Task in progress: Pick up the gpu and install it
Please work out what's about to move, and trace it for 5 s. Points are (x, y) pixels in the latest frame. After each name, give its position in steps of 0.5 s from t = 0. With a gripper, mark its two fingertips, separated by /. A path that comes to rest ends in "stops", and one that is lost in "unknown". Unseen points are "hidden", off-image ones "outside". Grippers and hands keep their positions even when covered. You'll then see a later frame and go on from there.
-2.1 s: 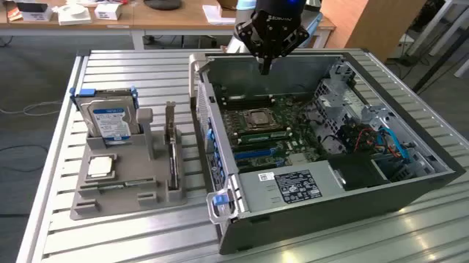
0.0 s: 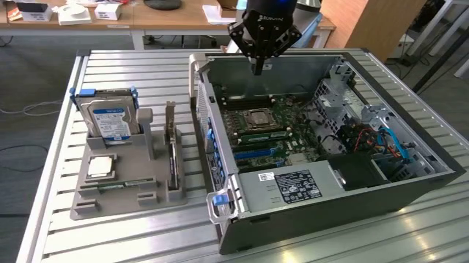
gripper: (256, 72)/(256, 72) (249, 72)/(249, 72) (243, 73)/(242, 73) (235, 73)/(235, 73) (227, 74)/(227, 74) (217, 75)/(217, 75) (208, 75)/(208, 75) (201, 76)/(201, 76) (193, 76)/(193, 76) (185, 77)/(185, 77) (181, 77)/(180, 77)

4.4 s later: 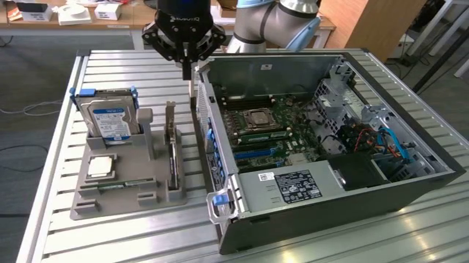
gripper: (187, 77)/(187, 77) (181, 77)/(181, 77) (178, 78)/(178, 78) (176, 78)/(176, 78) (176, 79)/(176, 79) (177, 83)/(176, 83) (177, 87)/(176, 87) (177, 92)/(177, 92) (177, 96)/(177, 96) (177, 100)/(176, 100) (176, 102)/(176, 102)

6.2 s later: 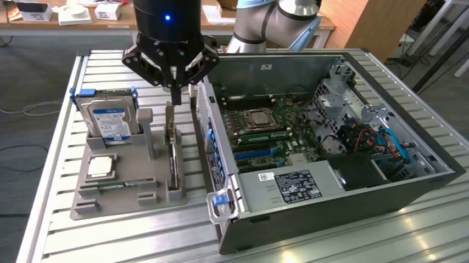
gripper: (176, 102)/(176, 102) (180, 102)/(172, 102) (186, 101)/(166, 102) (186, 102)/(166, 103) (186, 106)/(166, 107) (186, 110)/(167, 111) (186, 114)/(167, 115) (186, 118)/(167, 118) (186, 121)/(167, 122) (186, 125)/(167, 126) (186, 128)/(168, 129)

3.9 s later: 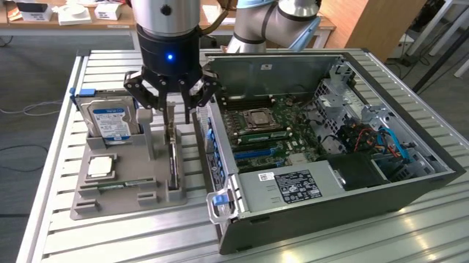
gripper: (186, 121)/(167, 121) (186, 124)/(167, 125) (186, 128)/(168, 128) (186, 131)/(168, 132) (185, 134)/(168, 135) (185, 138)/(168, 139) (185, 141)/(168, 142) (185, 142)/(168, 143) (184, 142)/(167, 143) stops

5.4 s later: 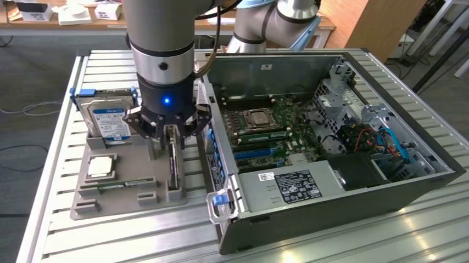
gripper: (181, 146)/(164, 147) (181, 147)/(164, 148) (182, 149)/(164, 150) (182, 152)/(165, 153) (182, 154)/(165, 155) stops

